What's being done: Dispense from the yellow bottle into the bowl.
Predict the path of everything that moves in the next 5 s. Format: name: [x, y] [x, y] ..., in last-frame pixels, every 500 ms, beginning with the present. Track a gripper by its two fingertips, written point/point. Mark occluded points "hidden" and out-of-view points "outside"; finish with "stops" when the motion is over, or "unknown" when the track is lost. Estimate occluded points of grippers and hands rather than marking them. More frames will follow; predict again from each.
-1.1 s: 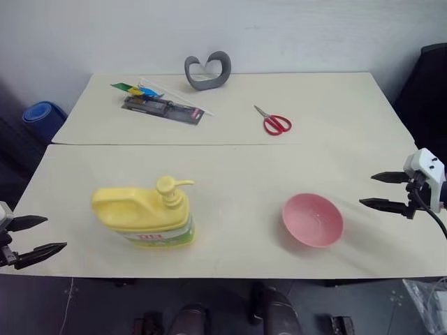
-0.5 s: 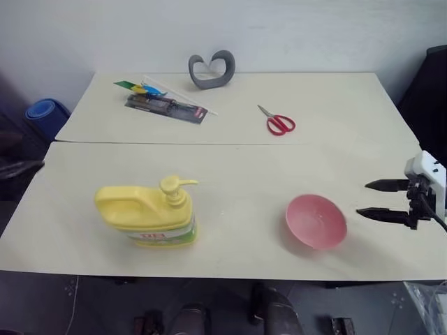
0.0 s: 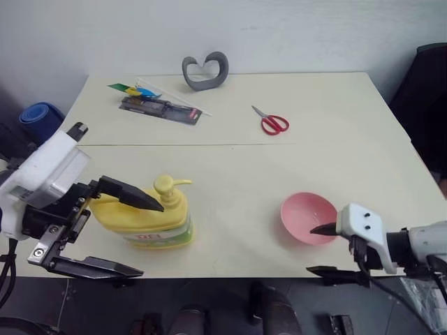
pink bowl: [311, 219] [311, 219] [312, 216] [296, 205] [253, 186] [210, 167] [197, 165] [185, 158] [192, 160] [187, 167] [187, 169]
left gripper: [164, 209]/[144, 273] [166, 225]/[143, 291] [165, 219]/[145, 284] [164, 206]/[147, 260] [158, 189]/[149, 219] [152, 172]/[151, 177] [154, 178]/[153, 182] stops
right gripper: [309, 232]/[305, 269] [303, 238]/[296, 266] [296, 234]/[290, 245] [285, 221]/[280, 227] [253, 204]/[249, 213] [221, 186]/[219, 200] [212, 185]/[211, 197] [201, 180]/[203, 192] [207, 183]/[209, 193] [204, 191]/[207, 201] [204, 192]/[206, 201]

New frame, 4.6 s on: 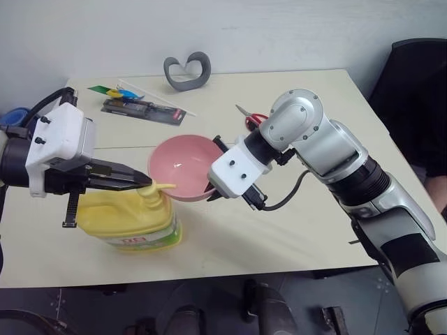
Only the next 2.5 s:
pink bowl: [187, 168] [187, 169] [199, 173] [232, 181] [258, 186] [261, 186]
left gripper: [152, 180]/[152, 185] [155, 178]/[155, 183] [134, 147]/[134, 168] [92, 126]/[94, 178] [63, 154]/[66, 212] [34, 138]/[39, 195]
right gripper: [204, 191]/[207, 201] [204, 192]/[206, 201] [214, 195]/[216, 204] [238, 200]/[240, 210] [274, 178]/[278, 196] [307, 140]/[312, 173]

